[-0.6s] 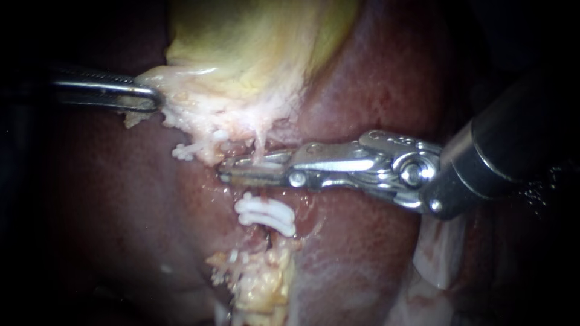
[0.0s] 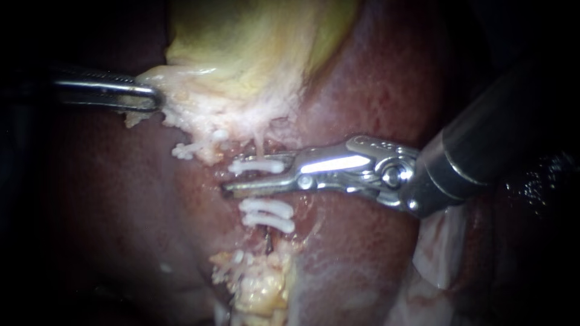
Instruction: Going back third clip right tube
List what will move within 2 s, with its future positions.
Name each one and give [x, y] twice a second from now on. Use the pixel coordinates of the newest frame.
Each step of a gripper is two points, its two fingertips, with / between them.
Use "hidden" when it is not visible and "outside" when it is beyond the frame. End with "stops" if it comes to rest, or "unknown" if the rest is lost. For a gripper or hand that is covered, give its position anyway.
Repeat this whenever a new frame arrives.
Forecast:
white surgical clip: [256, 167] [262, 160] [262, 161] [267, 162] [285, 163]
white surgical clip: [266, 207] [273, 203] [272, 201] [274, 201] [288, 202]
white surgical clip: [268, 221] [273, 216] [272, 216] [275, 216] [287, 216]
yellow-green gallbladder: [248, 62] [248, 62] [248, 62] [251, 63] [264, 70]
left gripper: [160, 95]/[159, 106] [163, 96]/[161, 107] [162, 96]/[160, 107] [169, 100]/[167, 110] [197, 115]/[194, 125]
right gripper: [232, 161]/[223, 188] [246, 158]/[247, 195] [314, 165]/[310, 217] [350, 164]/[354, 220] [354, 160]/[359, 216]

